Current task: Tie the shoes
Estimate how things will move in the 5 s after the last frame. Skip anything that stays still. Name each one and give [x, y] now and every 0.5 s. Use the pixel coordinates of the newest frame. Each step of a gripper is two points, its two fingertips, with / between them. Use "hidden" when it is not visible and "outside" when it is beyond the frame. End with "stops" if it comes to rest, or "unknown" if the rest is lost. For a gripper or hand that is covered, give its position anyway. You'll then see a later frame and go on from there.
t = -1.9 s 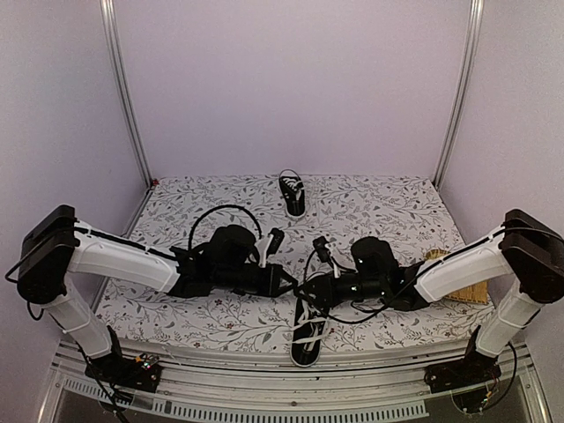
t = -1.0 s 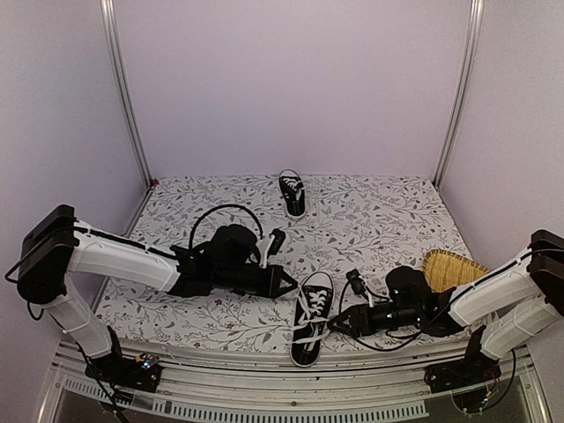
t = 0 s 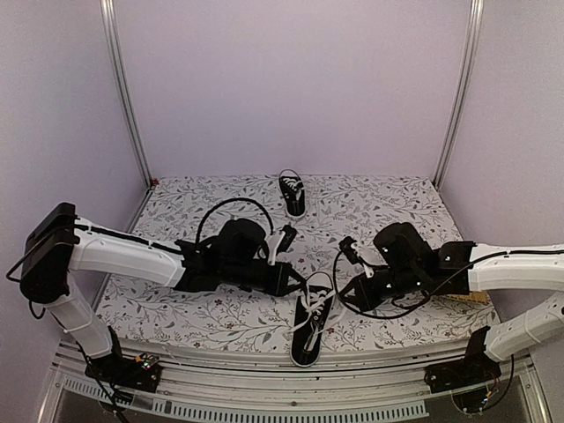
robot's right gripper: [340, 296]/[341, 296] [349, 281]/[352, 279] [334, 305]/[349, 299] [299, 328]/[316, 324] [300, 328]/[318, 326] [314, 324]/[319, 323] [314, 325]/[315, 325] [309, 334]/[315, 333] [301, 331]/[313, 329] [298, 325]/[307, 323] [300, 328]/[311, 325]

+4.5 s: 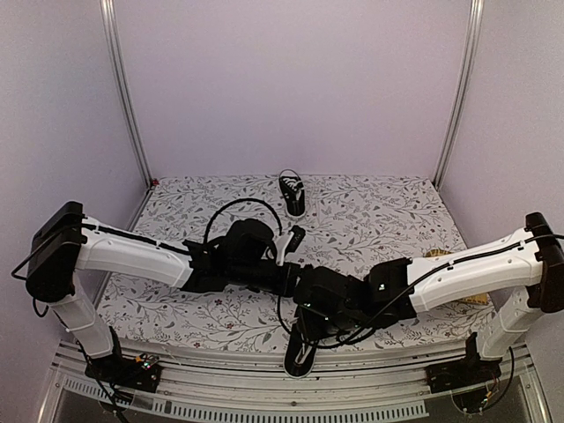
robot's left gripper: [313, 285]/[314, 285] [305, 289]/[306, 289] [303, 293]/[303, 293] [303, 294]/[303, 294] [301, 293]/[301, 293] [293, 281]/[294, 281] [294, 286]/[294, 286] [295, 288]/[295, 288] [295, 287]/[295, 287] [296, 287]/[296, 287] [300, 293]/[300, 293]
robot's right gripper: [298, 325]/[308, 324] [300, 329]/[312, 325] [301, 334]/[315, 328] [303, 334]/[314, 330] [306, 331]/[307, 331] [314, 292]/[314, 292] [314, 315]/[315, 314] [316, 316]/[326, 312] [308, 317]/[319, 309] [306, 319]/[307, 319] [322, 330]/[322, 329]

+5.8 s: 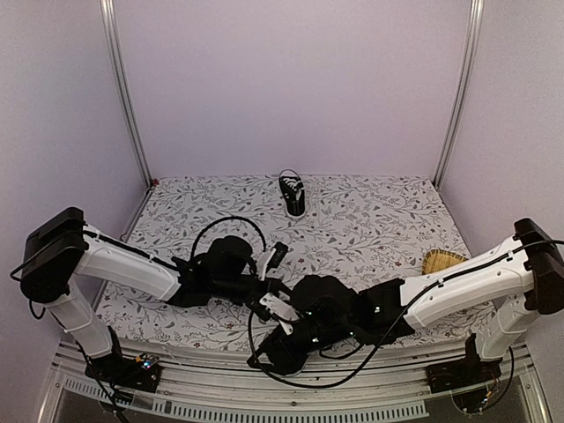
robot's left gripper: [298, 300]/[298, 300] [299, 299]/[299, 299] [300, 299]/[300, 299] [300, 298]/[300, 298] [306, 310]/[306, 311] [303, 348]/[304, 348] [276, 311]/[289, 320] [277, 311]/[289, 313] [278, 325]/[289, 325] [284, 330]/[288, 330] [296, 311]/[296, 311]
robot's right gripper: [249, 363]/[261, 349] [296, 309]/[308, 296] [293, 325]/[301, 313] [306, 331]/[306, 330] [333, 335]/[333, 334] [329, 323]/[329, 323] [327, 324]/[328, 324] [332, 330]/[333, 330] [336, 334]/[337, 334] [336, 334]/[337, 334] [333, 323]/[333, 323]

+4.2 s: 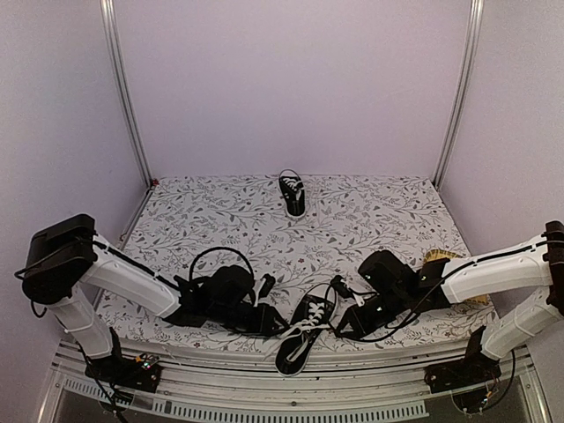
robot's left gripper: [279, 329]/[288, 328] [286, 324]/[287, 324] [307, 317]/[307, 317] [321, 353]/[322, 354] [305, 339]/[324, 354] [300, 328]/[315, 342] [273, 300]/[288, 306] [290, 305]/[298, 308] [301, 314]/[306, 316] [304, 319]/[308, 320] [303, 321]/[307, 322]
robot's right gripper: [336, 334]/[337, 334] [336, 332]/[337, 332] [331, 318]/[331, 318] [332, 317]/[333, 317] [331, 319]/[332, 319] [331, 320]/[332, 320] [331, 320]/[331, 320] [330, 322]/[330, 322] stops

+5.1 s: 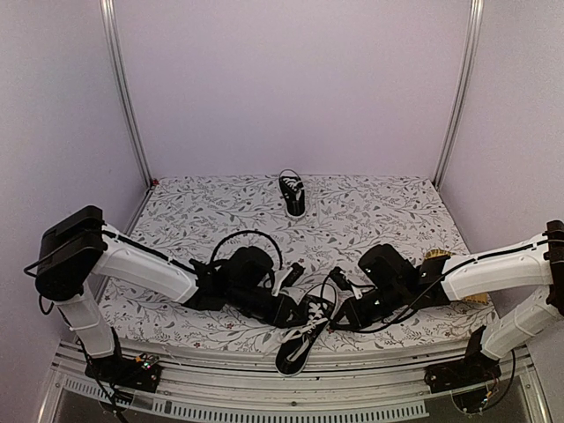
robot's left gripper: [302, 321]/[306, 322] [304, 318]/[304, 318] [302, 311]/[304, 312] [271, 323]/[288, 326] [275, 326]/[291, 326] [292, 330]/[297, 330] [304, 332]/[304, 332] [323, 352]/[330, 355] [266, 321]/[280, 325] [270, 322]/[280, 326] [278, 323]/[286, 326]
robot's right gripper: [332, 326]/[332, 326] [331, 324]/[331, 324] [324, 325]/[324, 325] [345, 345]/[346, 345] [346, 345]/[346, 345] [340, 337]/[341, 337] [339, 329]/[339, 329] [337, 324]/[338, 324] stops

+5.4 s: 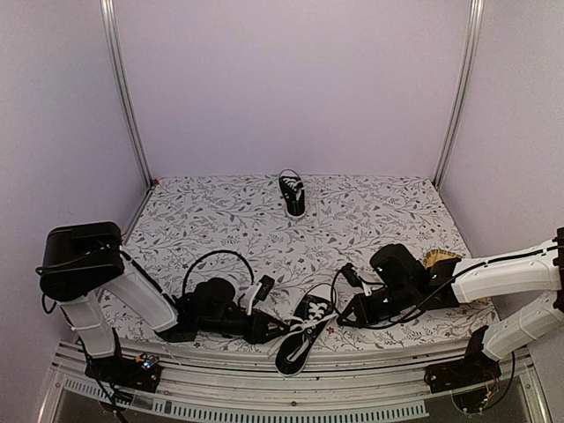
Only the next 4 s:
robot's left gripper: [284, 326]/[289, 329] [292, 316]/[292, 316] [317, 338]/[317, 338] [319, 356]/[320, 357] [303, 348]/[318, 358] [287, 351]/[308, 364] [273, 310]/[297, 318] [292, 298]/[305, 300] [298, 322]/[308, 324]

